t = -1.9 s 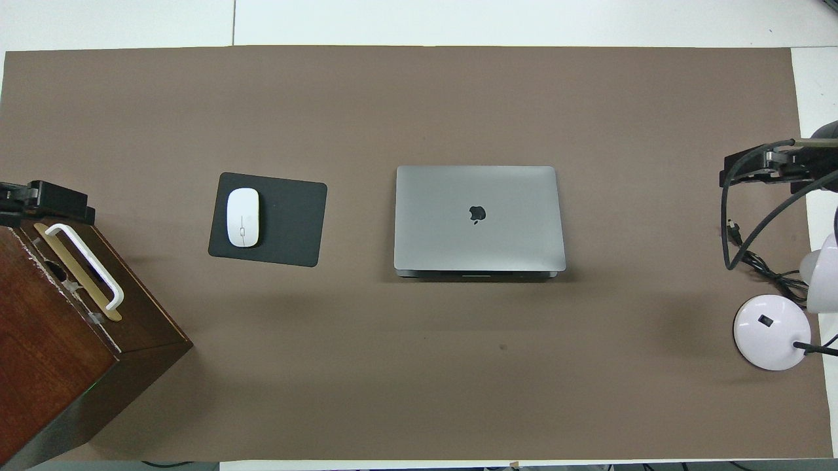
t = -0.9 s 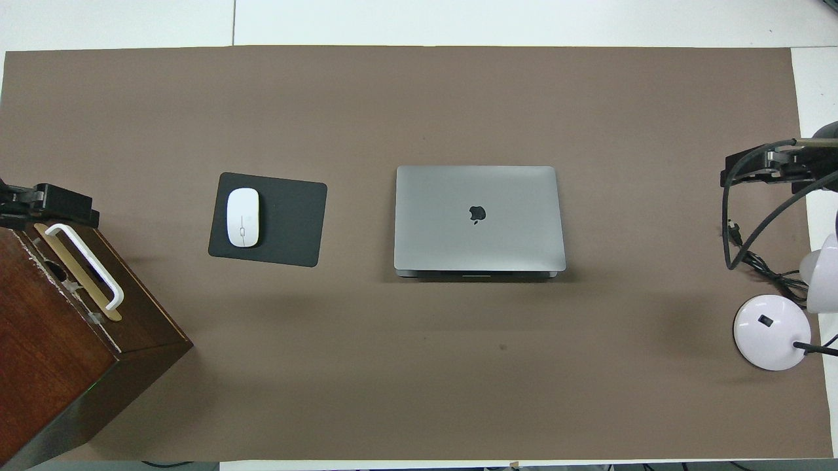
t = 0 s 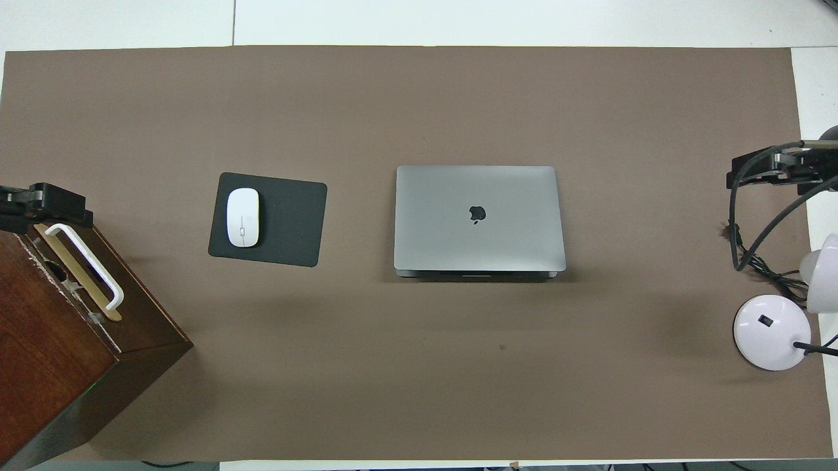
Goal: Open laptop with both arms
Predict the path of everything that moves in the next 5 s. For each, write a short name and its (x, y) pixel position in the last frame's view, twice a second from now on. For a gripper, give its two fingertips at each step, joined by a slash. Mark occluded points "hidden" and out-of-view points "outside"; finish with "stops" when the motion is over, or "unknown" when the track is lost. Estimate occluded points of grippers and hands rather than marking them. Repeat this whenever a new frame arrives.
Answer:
robot's left gripper: (86, 219)/(23, 225) (64, 223)/(59, 224) (68, 218)/(67, 218) (136, 211)/(136, 211) (201, 228)/(200, 228) (259, 247)/(258, 247) (313, 250)/(312, 250) (338, 250)/(338, 250) (358, 261)/(358, 261) (383, 279)/(382, 279) (400, 274)/(400, 274)
robot's right gripper: (799, 186)/(732, 180) (800, 186)/(732, 181) (799, 186)/(732, 181) (799, 186)/(732, 181) (799, 168)/(733, 167) (782, 167)/(724, 172) (717, 174)/(674, 164) (653, 180)/(620, 153) (581, 201)/(550, 170) (560, 226)/(535, 192) (537, 252)/(513, 218)

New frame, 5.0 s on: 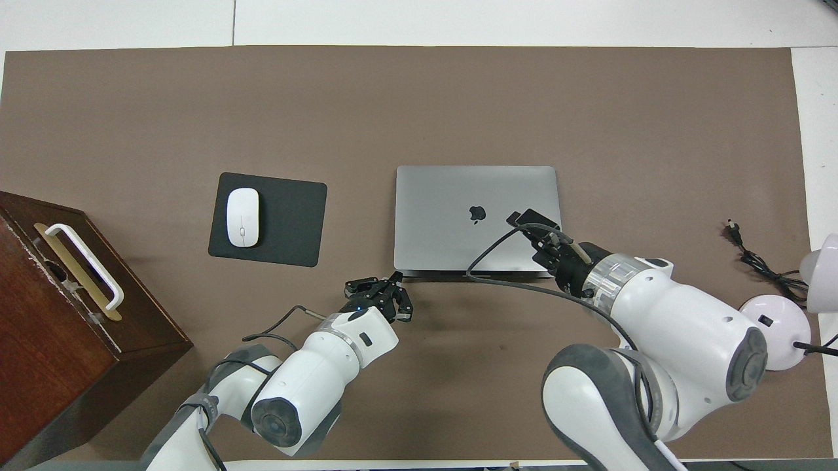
robot's right gripper: (535, 253)/(512, 219) (514, 269)/(491, 234) (503, 283)/(478, 251) (502, 286)/(477, 254) (503, 287)/(477, 255) (505, 284)/(480, 252) (502, 280)/(477, 248) (495, 266)/(470, 234) (492, 258)/(466, 226) (490, 249)/(465, 216) (484, 234)/(460, 200)

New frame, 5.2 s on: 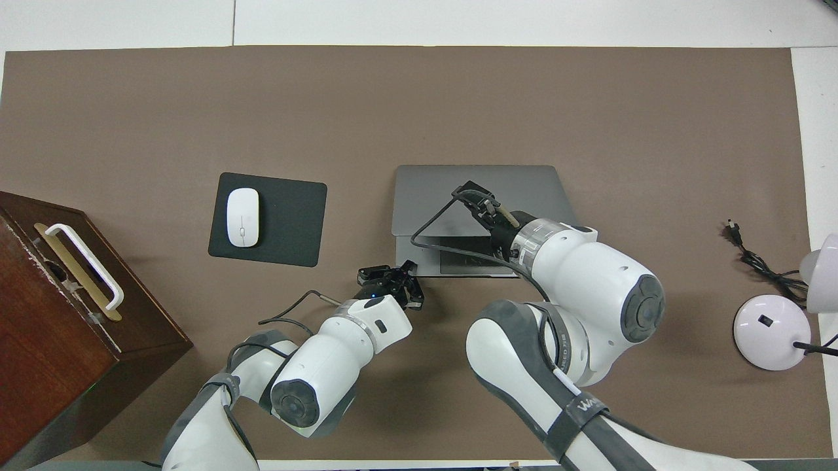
silver laptop: (481, 221) (481, 220) (479, 220) (479, 212) (479, 203) (479, 196) stops
robot's left gripper: (411, 263)/(411, 263) (411, 263)/(411, 263) (411, 263)/(411, 263) (411, 263)/(411, 263) (411, 263)/(411, 263) (411, 263)/(411, 263) (411, 263)/(411, 263) (411, 263)/(411, 263) (410, 253)/(410, 253) (409, 248)/(408, 248) (406, 246)/(406, 246)
robot's right gripper: (482, 226)/(458, 191) (486, 187)/(463, 149) (487, 177)/(465, 139) (485, 159)/(464, 119) (488, 142)/(467, 101) (492, 123)/(473, 79) (491, 118)/(472, 73) (485, 119)/(463, 72) (492, 127)/(460, 81) (529, 166)/(484, 122) (689, 186)/(618, 171)

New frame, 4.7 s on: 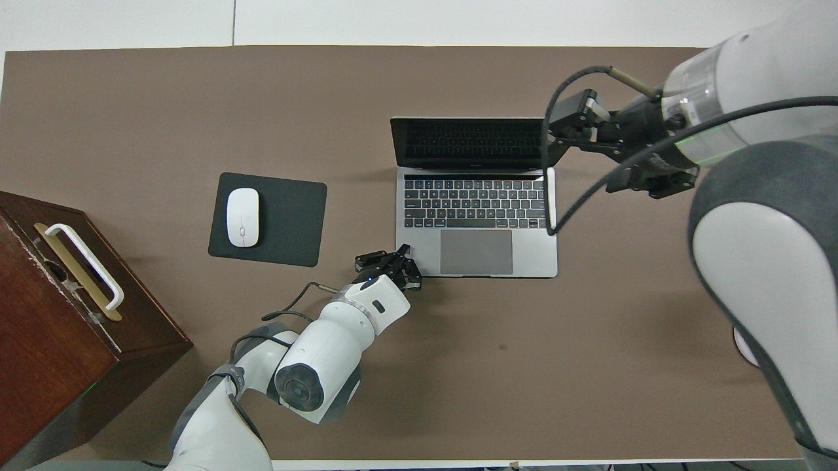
robot's left gripper: (408, 247)/(407, 247) (405, 246)/(405, 245) (388, 246)/(388, 246) (362, 247)/(362, 247) (312, 233)/(277, 235) (233, 216)/(174, 218) (129, 205)/(67, 213) (66, 188)/outside (82, 197)/(12, 205) (87, 209)/(17, 217) (87, 210)/(17, 218)
robot's right gripper: (603, 182)/(546, 145) (766, 173)/(686, 179) (835, 116)/(760, 137) (804, 150)/(735, 156) (798, 175)/(730, 178) (800, 186)/(731, 189) (801, 187)/(732, 189) (799, 186)/(730, 189) (801, 187)/(732, 190) (809, 195)/(739, 198) (820, 198)/(748, 200)

